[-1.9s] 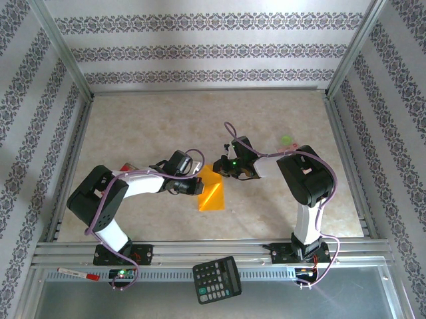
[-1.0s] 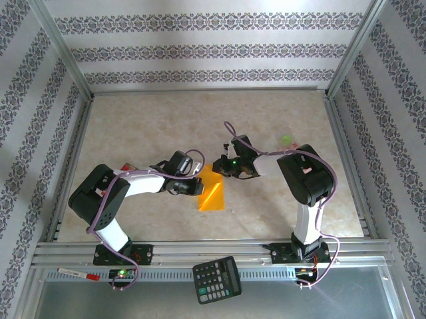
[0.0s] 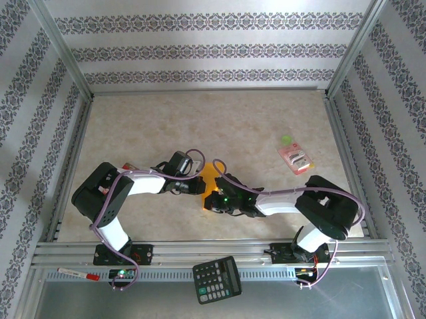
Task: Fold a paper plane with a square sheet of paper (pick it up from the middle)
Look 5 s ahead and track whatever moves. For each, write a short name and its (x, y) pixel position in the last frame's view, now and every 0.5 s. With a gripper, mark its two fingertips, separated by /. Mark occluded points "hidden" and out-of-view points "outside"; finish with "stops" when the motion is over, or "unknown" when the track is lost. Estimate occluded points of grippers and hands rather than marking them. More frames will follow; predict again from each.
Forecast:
robot's right gripper: (205, 205)/(205, 205) (204, 203)/(204, 203) (202, 205)/(202, 205) (201, 207)/(201, 207) (200, 212)/(200, 212) (209, 194)/(209, 194) (210, 194)/(210, 194) (213, 191)/(213, 191) (215, 187)/(215, 187) stops

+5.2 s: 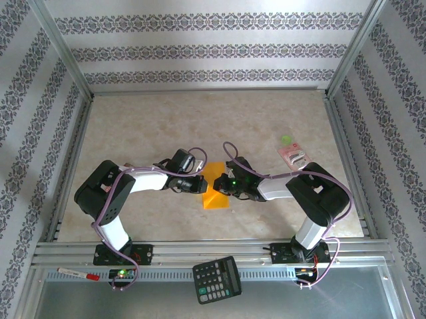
robot's left gripper: (205, 189)/(206, 189) (197, 192)/(200, 193) (207, 206)/(207, 206) stops
robot's right gripper: (214, 187)/(214, 187) (214, 187)/(214, 187) (213, 187)/(213, 187) (213, 187)/(213, 187) (213, 187)/(213, 187) (213, 186)/(213, 186) (209, 196)/(209, 196) (209, 197)/(209, 197) (215, 188)/(215, 188) (225, 177)/(225, 177) (216, 184)/(216, 184)

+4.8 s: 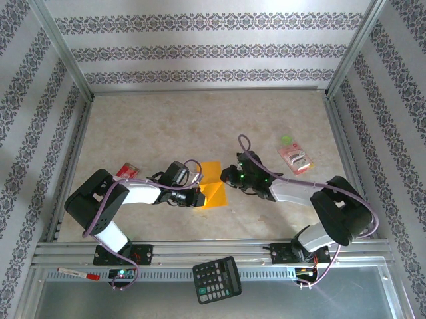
robot's right gripper: (222, 177)/(222, 177) (214, 185)/(214, 185) (213, 186)/(213, 186) (213, 186)/(214, 186) (213, 187)/(213, 187) (213, 187)/(213, 187) (214, 182)/(215, 182) (210, 187)/(211, 187) stops

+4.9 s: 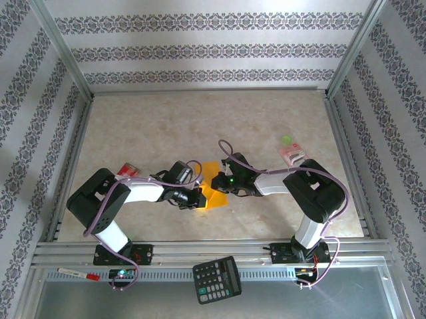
robot's left gripper: (206, 207)/(207, 207) (204, 210)/(205, 210) (208, 200)/(209, 200) (204, 194)/(204, 194) stops
robot's right gripper: (212, 187)/(212, 187) (212, 187)/(212, 187) (212, 186)/(212, 186) (211, 186)/(211, 186) (215, 186)/(218, 187) (224, 201)/(230, 203) (221, 200)/(227, 201) (221, 200)/(226, 201) (216, 198)/(222, 199) (212, 187)/(220, 190) (220, 195)/(222, 196)

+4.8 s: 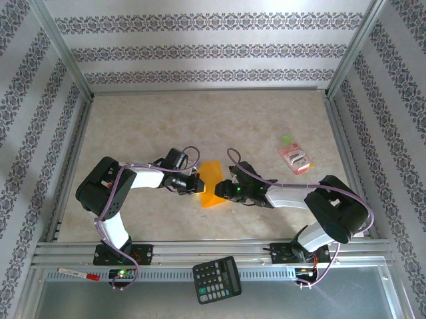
orange folded paper: (212, 183) (211, 183) (211, 183) (211, 182) (211, 183) (212, 184) (213, 184) (214, 184) (225, 168) (237, 153) (223, 182)
robot's left gripper: (205, 191)/(205, 191) (205, 191)/(205, 191) (205, 191)/(207, 190) (209, 192)/(217, 198) (203, 183)/(208, 183) (212, 185)/(212, 185) (212, 185)/(212, 185) (212, 185)/(213, 185) (212, 183)/(217, 183) (192, 153)/(200, 151) (172, 159)/(180, 155)
robot's right gripper: (216, 191)/(222, 193) (221, 192)/(224, 193) (222, 189)/(222, 189) (222, 187)/(222, 187) (218, 186)/(218, 186) (221, 185)/(221, 185) (220, 192)/(223, 193) (222, 192)/(224, 193) (228, 190)/(228, 190) (247, 154)/(247, 154) (220, 191)/(220, 191)

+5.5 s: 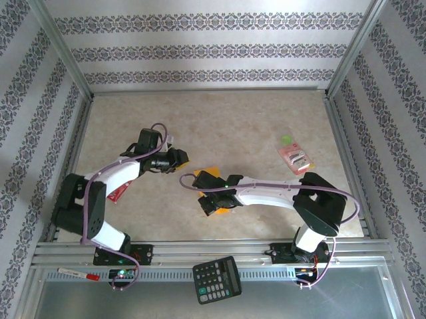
robot's left gripper: (186, 164)/(190, 161) (203, 175)/(204, 175) (203, 177)/(204, 177) (203, 178)/(204, 177) (204, 177)/(204, 177) (204, 176)/(205, 176) (204, 176)/(205, 176) (204, 176)/(205, 176) (204, 176)/(205, 176) (204, 176)/(205, 176) (204, 170)/(208, 168)
robot's right gripper: (208, 203)/(208, 203) (204, 202)/(204, 202) (205, 204)/(207, 203) (206, 202)/(209, 201) (211, 196)/(211, 196) (214, 193)/(214, 193) stops

